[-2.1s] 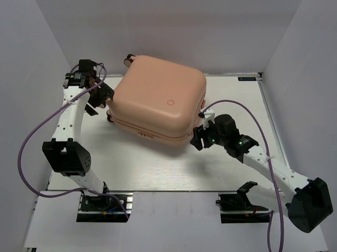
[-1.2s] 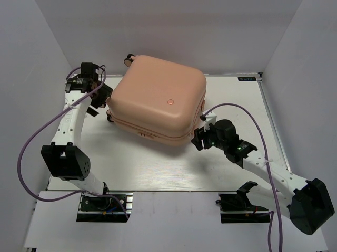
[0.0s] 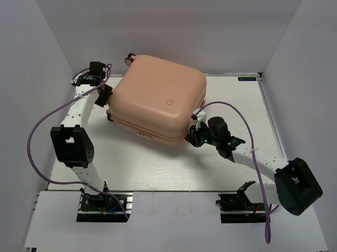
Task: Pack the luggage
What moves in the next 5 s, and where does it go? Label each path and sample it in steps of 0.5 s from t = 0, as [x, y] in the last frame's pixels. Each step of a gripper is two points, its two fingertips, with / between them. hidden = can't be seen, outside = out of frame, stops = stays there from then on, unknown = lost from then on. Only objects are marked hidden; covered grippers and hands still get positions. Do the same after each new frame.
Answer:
pink hard-shell suitcase: [156, 99] [156, 97] [157, 95] [157, 90] [156, 86] [156, 86] [152, 90] [147, 95] [141, 101] [144, 101] [149, 99]
robot's left gripper: [105, 105]/[109, 96] [104, 104]/[109, 95] [103, 100]/[110, 92] [102, 94]/[109, 87] [102, 93]/[109, 85] [100, 92]/[109, 84] [100, 91]/[108, 84] [97, 88]/[106, 82] [94, 74]/[102, 71] [98, 71]/[106, 69] [101, 73]/[110, 70]
robot's right gripper: [185, 137]/[187, 136] [191, 132]/[191, 132] [199, 117]/[199, 117] [203, 94]/[203, 94] [201, 86]/[201, 86] [202, 90]/[202, 90] [206, 80]/[206, 80] [200, 78]/[200, 78] [188, 113]/[188, 113] [184, 127]/[184, 127] [202, 111]/[202, 111]

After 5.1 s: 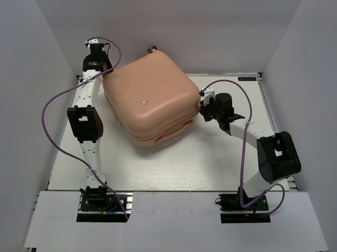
pink hard-shell suitcase: [151, 98] [148, 96] [141, 97] [137, 97] stops
robot's left gripper: [101, 73]/[110, 70] [104, 67]/[112, 64] [105, 63]/[120, 58] [78, 75]/[96, 67] [109, 155]/[124, 145] [127, 163]/[141, 151] [128, 155]/[137, 140] [134, 155]/[142, 142] [136, 149]/[143, 136] [142, 139]/[142, 138] [141, 140]/[141, 139]
robot's right gripper: [200, 111]/[200, 111] [192, 114]/[192, 114] [177, 126]/[177, 126] [175, 127]/[175, 127] [174, 127]/[174, 127] [176, 127]/[176, 127] [177, 127]/[177, 127] [177, 127]/[177, 127] [177, 127]/[177, 127] [179, 126]/[179, 126] [184, 117]/[184, 117]

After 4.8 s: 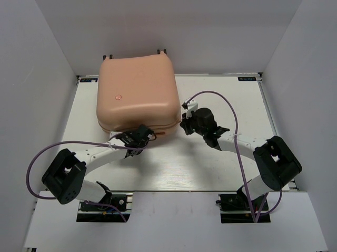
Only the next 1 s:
robot's left gripper: [141, 140]/[141, 139] [141, 141]/[141, 139] [125, 152]/[135, 138]
robot's right gripper: [182, 123]/[182, 123] [182, 111]/[182, 111] [194, 109]/[205, 105]

